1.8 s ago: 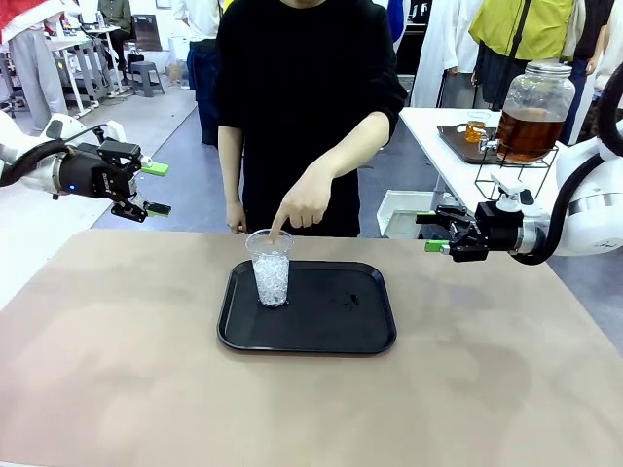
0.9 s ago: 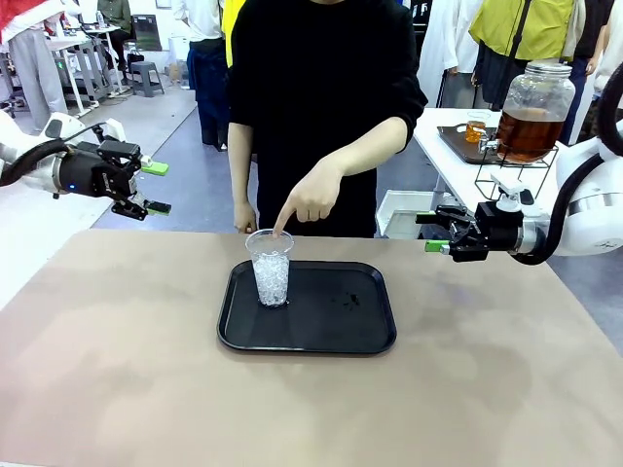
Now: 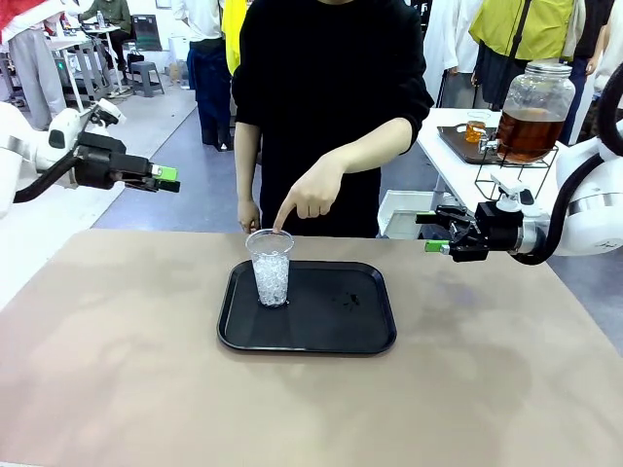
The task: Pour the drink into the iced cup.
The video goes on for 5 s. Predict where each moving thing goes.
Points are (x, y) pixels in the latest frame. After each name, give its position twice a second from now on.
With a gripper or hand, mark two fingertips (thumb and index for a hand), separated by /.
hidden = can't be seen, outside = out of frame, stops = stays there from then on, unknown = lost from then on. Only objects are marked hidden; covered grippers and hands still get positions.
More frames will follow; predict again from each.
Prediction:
hand on the right: (297, 210)/(275, 232) (297, 210)/(275, 232) (299, 209)/(278, 230) (297, 211)/(276, 232) (296, 212)/(274, 233) (293, 212)/(272, 233) (291, 213)/(270, 234) (291, 214)/(270, 235) (293, 216)/(272, 237) (311, 209)/(295, 225) (364, 207)/(368, 213)
robot's left gripper: (177, 178)/(181, 187) (177, 180)/(181, 187) (185, 206)/(190, 195) (199, 240)/(207, 218) (198, 241)/(207, 219) (202, 248)/(209, 223) (221, 266)/(227, 240) (229, 275)/(233, 249) (236, 275)/(241, 249) (243, 277)/(248, 252) (252, 279)/(258, 254)

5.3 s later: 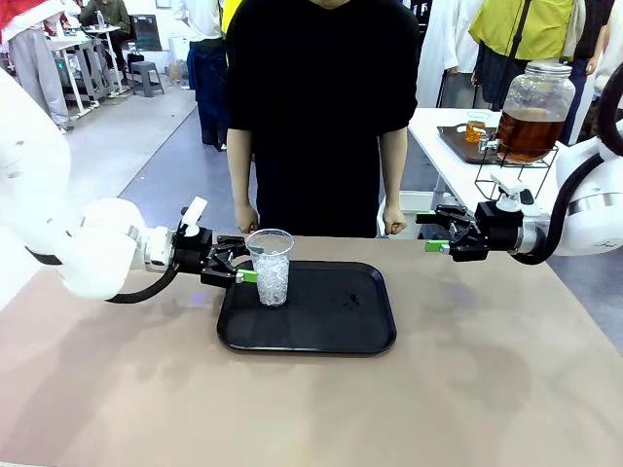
clear plastic cup with ice: (271, 268) (271, 268) (271, 268) (272, 266) (280, 234) (288, 193) (291, 183) stops
hand on the left: (256, 230)/(248, 233) (257, 230)/(249, 233) (258, 230)/(250, 233) (258, 230)/(250, 233) (258, 230)/(250, 233) (258, 230)/(251, 233) (254, 231)/(247, 233) (248, 231)/(241, 233) (242, 231)/(237, 233) stops
hand on the right: (386, 231)/(392, 233) (384, 233)/(389, 236) (382, 235)/(385, 239) (381, 235)/(384, 240) (380, 235)/(384, 240) (378, 235)/(382, 240) (375, 234)/(379, 238) (350, 207)/(363, 215) (295, 139)/(327, 158) (278, 156)/(307, 166) (274, 156)/(300, 168)
robot's left gripper: (257, 278)/(263, 254) (268, 278)/(274, 254) (276, 281)/(282, 257) (281, 278)/(285, 259) (287, 258)/(289, 239) (302, 196)/(301, 182) (303, 191)/(301, 178) stops

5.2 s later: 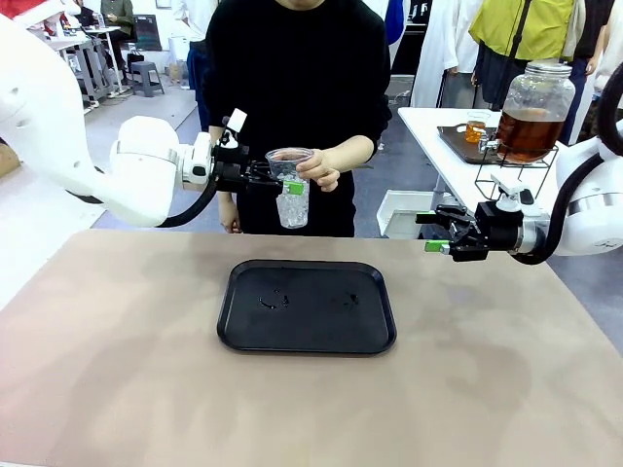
clear plastic cup with ice: (291, 187) (291, 186) (292, 185) (296, 184) (300, 182) (302, 181) (309, 185) (371, 181) (431, 175) (452, 174) (460, 168)
hand on the left: (238, 231)/(232, 233) (238, 231)/(232, 233) (239, 231)/(232, 233) (240, 231)/(233, 233) (242, 231)/(235, 233) (243, 231)/(237, 233) (246, 231)/(240, 233) (272, 235)/(265, 241) (339, 233)/(332, 241) (430, 194)/(426, 201) (476, 142)/(476, 146)
hand on the right: (273, 156)/(297, 168) (273, 155)/(297, 168) (274, 155)/(298, 167) (278, 154)/(302, 167) (284, 153)/(306, 165) (286, 152)/(307, 164) (296, 158)/(315, 170) (359, 158)/(386, 172) (423, 157)/(449, 159) (455, 156)/(476, 157) (459, 150)/(480, 151)
robot's left gripper: (303, 190)/(301, 178) (303, 190)/(301, 178) (302, 191)/(300, 177) (274, 204)/(274, 187) (225, 236)/(228, 215) (197, 248)/(205, 224) stops

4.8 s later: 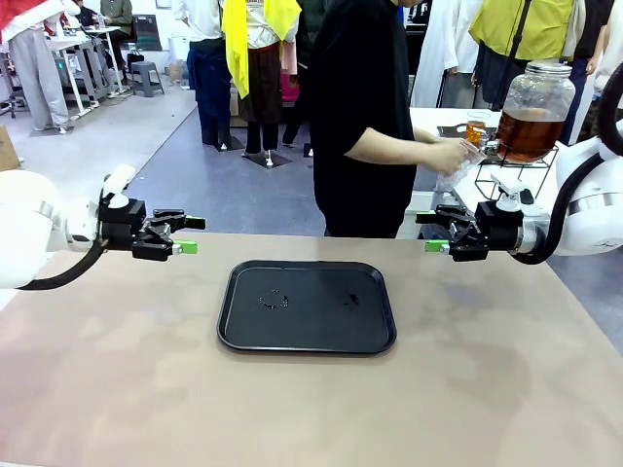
clear plastic cup with ice: (458, 170) (463, 165) (470, 162) stops
hand on the left: (470, 151)/(467, 159) (486, 130)/(488, 127) (489, 127)/(493, 123) (493, 127)/(496, 121) (498, 126)/(501, 119) stops

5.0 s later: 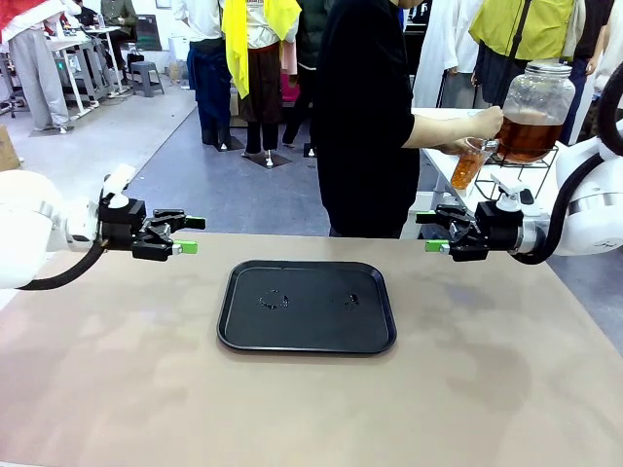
clear plastic cup with ice: (470, 162) (465, 164) (460, 166) (451, 167) (449, 150) (465, 126) (478, 128) (492, 131) stops
hand on the left: (497, 125)/(501, 119) (496, 125)/(500, 119) (494, 125)/(499, 119) (483, 136)/(489, 132) (451, 167)/(456, 167) (417, 196)/(418, 201) (394, 215)/(391, 221) (372, 234)/(365, 240) (363, 238)/(355, 246) (358, 240)/(349, 248) (354, 240)/(346, 248)
hand on the right: (464, 148)/(482, 145) (459, 151)/(478, 147) (453, 153)/(474, 149) (444, 152)/(466, 149) (444, 135)/(463, 130) (462, 115)/(477, 107) (475, 120)/(488, 111) (487, 124)/(499, 116) (451, 149)/(459, 142) (419, 174)/(423, 168) (414, 183)/(418, 178)

